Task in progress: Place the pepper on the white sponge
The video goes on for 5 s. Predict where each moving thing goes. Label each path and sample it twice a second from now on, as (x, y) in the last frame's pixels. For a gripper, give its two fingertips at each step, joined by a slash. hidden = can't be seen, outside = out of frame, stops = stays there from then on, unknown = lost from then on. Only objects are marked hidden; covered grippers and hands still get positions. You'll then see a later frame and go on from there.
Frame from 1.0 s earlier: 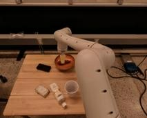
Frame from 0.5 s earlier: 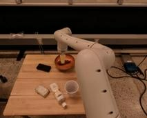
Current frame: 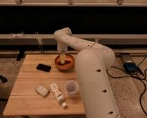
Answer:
dark red pepper: (64, 62) (64, 62) (64, 62) (64, 62) (64, 62) (64, 62) (64, 62) (64, 62) (60, 63) (54, 68) (48, 74)
robot's right gripper: (62, 64)/(60, 53) (62, 64)/(60, 53) (62, 64)/(60, 53) (63, 66)/(61, 56) (64, 66)/(61, 57) (65, 67)/(62, 58) (64, 65)/(63, 61) (64, 65)/(63, 62) (61, 64)/(61, 62) (53, 71)/(52, 69) (44, 81)/(42, 78)

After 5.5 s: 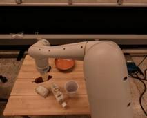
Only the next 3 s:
dark red pepper: (43, 79) (41, 83) (39, 87) (37, 91) (38, 90) (39, 89) (40, 89)
robot's right gripper: (44, 81)/(42, 78) (43, 84)/(41, 81) (40, 90)/(37, 87) (38, 92)/(36, 90) (41, 94)/(35, 89) (45, 94)/(36, 85) (45, 94)/(37, 85)

